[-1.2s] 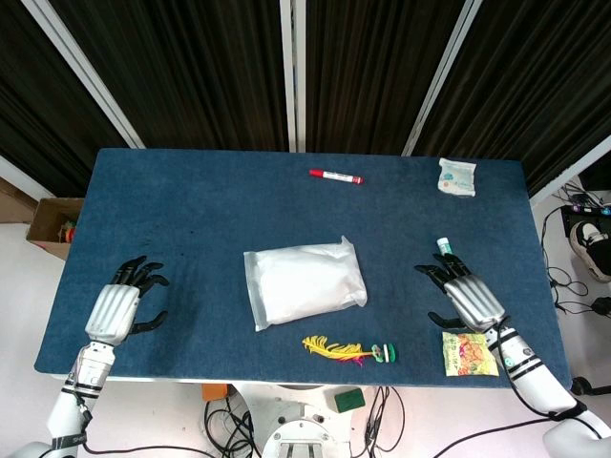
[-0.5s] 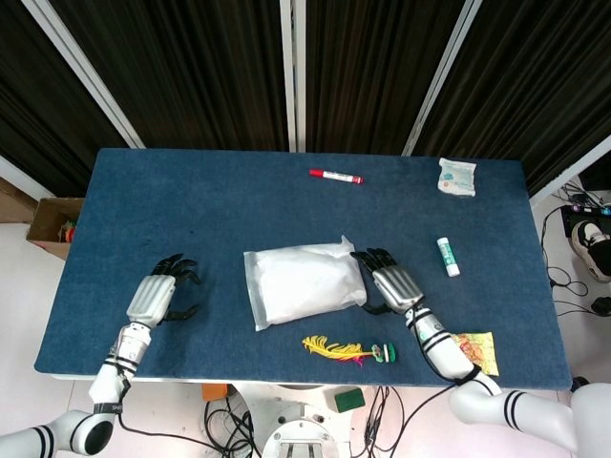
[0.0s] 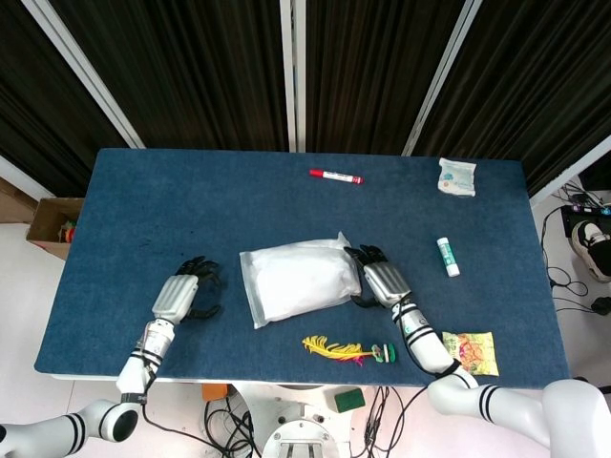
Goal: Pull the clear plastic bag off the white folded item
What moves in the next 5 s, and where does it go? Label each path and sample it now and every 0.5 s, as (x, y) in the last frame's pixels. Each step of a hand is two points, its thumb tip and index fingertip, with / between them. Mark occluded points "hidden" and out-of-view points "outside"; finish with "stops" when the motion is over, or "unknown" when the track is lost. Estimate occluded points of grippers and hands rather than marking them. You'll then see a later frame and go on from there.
clear plastic bag: (300, 281) (300, 280) (299, 277) (300, 276) (300, 275) (302, 273) (299, 268) (289, 267) stops
white folded cloth: (305, 281) (304, 280) (304, 277) (304, 276) (304, 275) (306, 273) (302, 269) (293, 267) (294, 268) (291, 269) (285, 268)
left robot hand: (220, 307)/(221, 283) (243, 305)/(244, 280) (247, 303)/(246, 279) (254, 299)/(256, 275) (260, 298)/(265, 274) (257, 299)/(264, 272) (254, 292)/(261, 268) (244, 291)/(251, 266) (246, 291)/(252, 269) (242, 290)/(249, 268) (239, 289)/(242, 269)
right robot hand: (351, 297)/(344, 248) (351, 296)/(344, 247) (350, 295)/(343, 245) (349, 294)/(342, 247) (347, 294)/(340, 247) (347, 293)/(341, 245) (356, 286)/(349, 238) (360, 265)/(347, 226) (341, 240)/(325, 218) (330, 235)/(319, 221) (337, 235)/(328, 222)

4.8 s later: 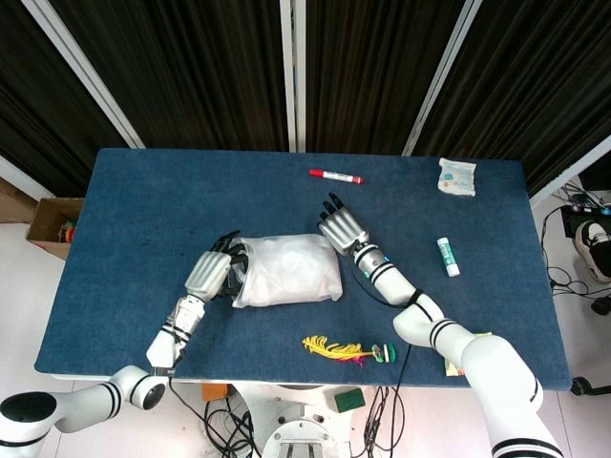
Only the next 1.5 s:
clear plastic bag: (286, 270) (295, 260) (347, 257) (368, 252)
white folded cloth: (289, 270) (279, 264) (245, 262) (236, 263)
left robot hand: (241, 289)/(246, 269) (236, 288)/(235, 268) (200, 280)/(200, 261) (187, 280)/(187, 261)
right robot hand: (328, 237)/(319, 224) (350, 234)/(342, 218) (405, 230)/(396, 214) (429, 229)/(423, 213)

